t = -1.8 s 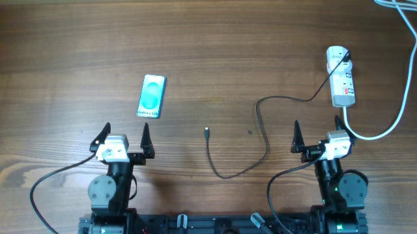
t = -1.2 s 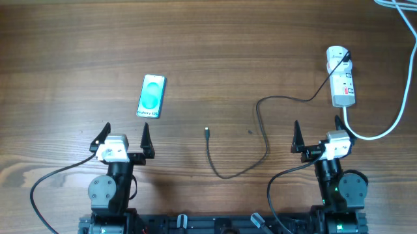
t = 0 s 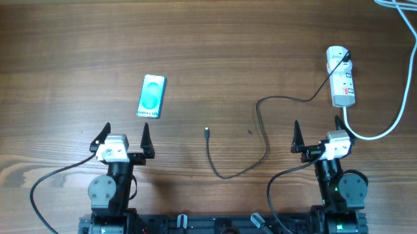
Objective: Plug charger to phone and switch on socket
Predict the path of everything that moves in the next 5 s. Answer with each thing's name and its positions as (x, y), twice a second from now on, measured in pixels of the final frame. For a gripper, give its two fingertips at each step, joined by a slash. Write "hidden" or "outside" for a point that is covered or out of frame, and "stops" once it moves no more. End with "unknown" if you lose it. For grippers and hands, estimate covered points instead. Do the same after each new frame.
blue-screen smartphone: (151, 96) (151, 96) (151, 96) (151, 96) (151, 96) (153, 98) (157, 101) (161, 104) stops
robot's left gripper: (109, 123)/(145, 124) (123, 126)/(156, 130) (109, 109)/(145, 99) (133, 94)/(162, 82) (140, 95)/(167, 86) (141, 114)/(169, 107) (146, 99)/(167, 95) (152, 107)/(179, 104) (153, 103)/(181, 100) stops

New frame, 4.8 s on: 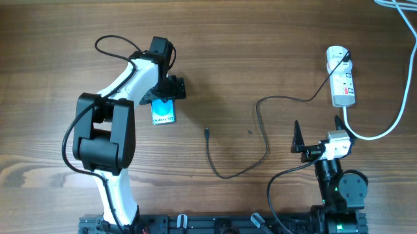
blue-screen smartphone: (163, 103) (164, 104) (167, 105) (175, 107) (183, 109) stops
robot's left gripper: (153, 102)/(181, 99) (153, 103)/(181, 99) (156, 109)/(178, 107) (158, 109)/(176, 106) (177, 113)/(192, 109) (178, 113)/(193, 109) (178, 113)/(193, 109) (178, 113)/(193, 109) (178, 113)/(193, 109) (176, 113)/(193, 108) (174, 114)/(196, 107)
robot's right gripper: (297, 121)/(334, 116) (297, 121)/(334, 116) (297, 121)/(334, 116) (297, 121)/(334, 116) (277, 132)/(308, 117) (271, 112)/(294, 100) (205, 117)/(218, 118) (179, 125)/(190, 125) (181, 116)/(187, 117) (186, 115)/(187, 115) (185, 115)/(185, 116)

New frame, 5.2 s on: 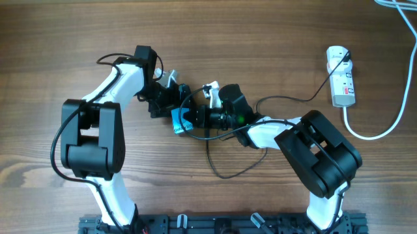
blue-screen smartphone: (181, 109) (182, 99) (180, 90) (179, 86) (180, 87) (190, 108) (204, 133) (209, 134) (212, 127) (211, 132) (210, 133)
robot's left gripper: (174, 114)/(197, 107) (179, 106)/(193, 95) (188, 93)/(189, 85) (188, 89)/(189, 85) (188, 86)/(188, 86) (195, 117)/(195, 117) (217, 145)/(217, 145) (225, 132)/(225, 132) (225, 130)/(225, 130) (223, 134)/(223, 134) (223, 134)/(223, 134)
robot's right gripper: (185, 116)/(185, 116) (187, 105)/(187, 105) (185, 95)/(185, 95) (184, 95)/(184, 95) (183, 101)/(183, 101) (210, 88)/(215, 100) (218, 103)/(233, 114) stops

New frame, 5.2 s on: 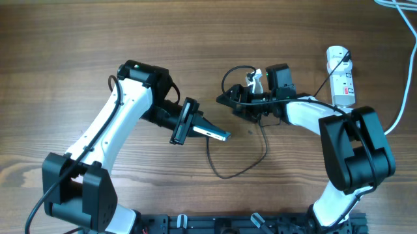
blue-screen smartphone: (210, 133) (210, 132) (210, 132) (213, 126) (216, 118) (195, 113) (184, 96) (180, 91) (178, 93) stops
robot's left gripper: (223, 134)/(223, 134) (223, 134)/(223, 133) (223, 134)/(223, 133) (223, 135)/(223, 134) (226, 119)/(226, 119) (204, 113)/(204, 113) (183, 91)/(184, 91) (187, 92)/(187, 92) (183, 92)/(183, 92) (179, 93)/(179, 93) (179, 93)/(179, 93)
robot's right gripper: (219, 101)/(234, 112) (219, 101)/(234, 112) (219, 101)/(234, 112) (219, 101)/(234, 112) (219, 101)/(234, 112) (219, 101)/(234, 112) (219, 101)/(234, 112) (220, 97)/(234, 109) (223, 134)/(226, 135) (201, 141)/(210, 141) (203, 138)/(208, 138)

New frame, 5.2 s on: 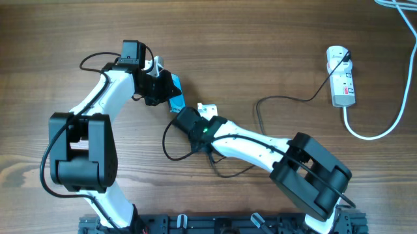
blue-screen smartphone: (175, 93) (179, 94) (183, 95) (185, 98) (184, 100) (184, 100) (184, 100) (184, 99) (184, 98) (186, 97) (195, 97)
black charger cable: (262, 126) (259, 124) (255, 122) stops
robot's left gripper: (179, 93)/(179, 93) (180, 93)/(180, 92) (182, 93)/(183, 92) (188, 98)/(188, 98) (187, 100)/(187, 100) (187, 100)/(187, 100) (187, 100)/(187, 100) (187, 99)/(187, 99) (187, 96)/(187, 96) (191, 98)/(191, 98) (202, 95)/(202, 95)
robot's right gripper: (208, 139)/(208, 139) (188, 127)/(189, 127) (191, 138)/(191, 138) (188, 129)/(188, 129) (188, 133)/(188, 133) (190, 134)/(190, 135) (189, 132)/(189, 132) (190, 132)/(190, 132) (187, 128)/(187, 128) (195, 120)/(195, 120) (208, 120)/(215, 120)

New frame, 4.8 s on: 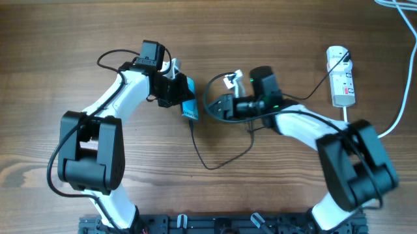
blue-screen smartphone: (189, 98) (205, 95) (206, 94) (206, 93) (205, 91) (206, 94) (206, 92) (204, 90) (200, 94) (192, 100) (194, 102)
robot's left gripper: (193, 97)/(193, 97) (212, 95)/(212, 95) (214, 95)/(214, 95) (214, 94)/(214, 94) (213, 92)/(213, 92) (213, 94)/(213, 94) (213, 93)/(213, 93) (213, 91)/(213, 91) (204, 94)/(204, 94) (192, 99)/(195, 98) (191, 99)/(194, 98)
robot's right gripper: (204, 110)/(209, 111) (189, 146)/(198, 143) (189, 131)/(197, 131) (193, 128)/(194, 128) (188, 123)/(195, 124) (187, 136)/(192, 136) (191, 132)/(191, 132) (185, 121)/(197, 122) (201, 122)/(229, 125) (220, 125)/(250, 127) (220, 124)/(250, 127)

